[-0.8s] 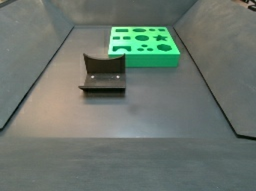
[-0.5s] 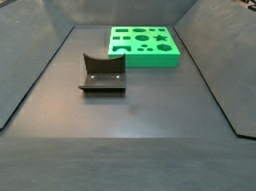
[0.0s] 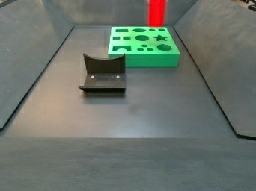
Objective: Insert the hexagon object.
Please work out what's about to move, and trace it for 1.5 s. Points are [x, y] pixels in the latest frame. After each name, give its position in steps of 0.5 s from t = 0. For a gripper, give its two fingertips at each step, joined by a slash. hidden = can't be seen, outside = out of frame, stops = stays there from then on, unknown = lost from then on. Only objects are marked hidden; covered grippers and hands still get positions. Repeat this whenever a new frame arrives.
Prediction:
red hexagon peg: [157, 10] [161, 18] [166, 27] [170, 35]
robot gripper: [148, 3]/[167, 3] [153, 13]/[171, 13] [157, 23]/[175, 24] [162, 33]/[180, 34]

